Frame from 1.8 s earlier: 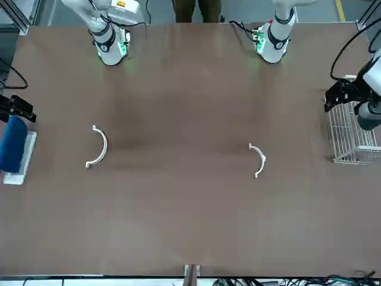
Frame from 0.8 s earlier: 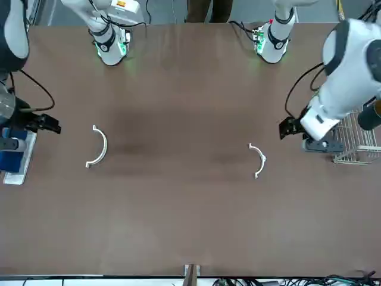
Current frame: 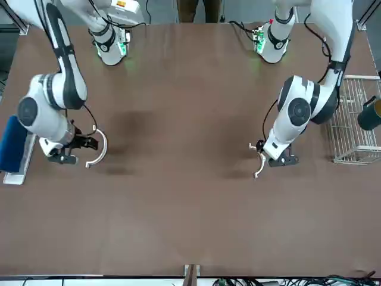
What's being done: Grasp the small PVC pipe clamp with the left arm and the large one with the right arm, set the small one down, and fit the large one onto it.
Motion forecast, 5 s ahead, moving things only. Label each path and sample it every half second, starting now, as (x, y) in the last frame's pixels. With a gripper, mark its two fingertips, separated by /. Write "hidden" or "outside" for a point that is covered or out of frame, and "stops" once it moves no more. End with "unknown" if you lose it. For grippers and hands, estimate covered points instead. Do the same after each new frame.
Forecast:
large white pipe clamp: (98, 147) (98, 147) (98, 147) (98, 147) (98, 146) (97, 146) (88, 142) (79, 137) (92, 137) (108, 145) (126, 149)
small white pipe clamp: (258, 160) (258, 160) (258, 160) (259, 159) (258, 160) (252, 165) (216, 153) (182, 142) (179, 147) stops
left gripper: (96, 150)/(98, 144) (103, 153)/(110, 150) (102, 151)/(110, 149) (103, 149)/(109, 147) (103, 148)/(108, 145) (103, 147)/(107, 144) (95, 142)/(99, 139) (87, 136)/(92, 133) (101, 135)/(105, 133) (118, 143)/(122, 140) (136, 147)/(141, 145)
right gripper: (257, 150)/(262, 153) (254, 157)/(262, 160) (258, 157)/(266, 159) (259, 156)/(265, 158) (259, 157)/(264, 159) (253, 161)/(257, 163) (218, 150)/(223, 152) (185, 140)/(190, 142) (182, 146)/(187, 147) (182, 147)/(189, 148) (188, 157)/(195, 159)

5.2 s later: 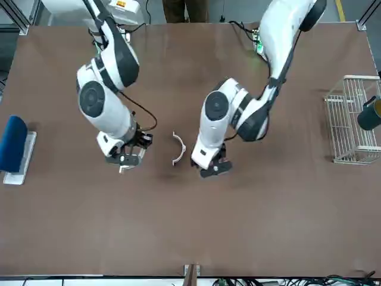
large white pipe clamp: (134, 150) (174, 150) (183, 152) (182, 150) stops
left gripper: (143, 147)/(148, 145) (183, 148)/(188, 147) (190, 151)/(195, 149) (189, 150)/(194, 148) (189, 148)/(194, 147) (189, 148)/(194, 147) (189, 148)/(193, 147) (188, 149)/(195, 147) (181, 151)/(188, 148) (170, 153)/(176, 150) (150, 155)/(155, 151)
right gripper: (192, 163)/(199, 166) (263, 155)/(268, 160) (285, 141)/(288, 147) (304, 117)/(306, 123) (305, 114)/(307, 120) (307, 115)/(309, 121) stops

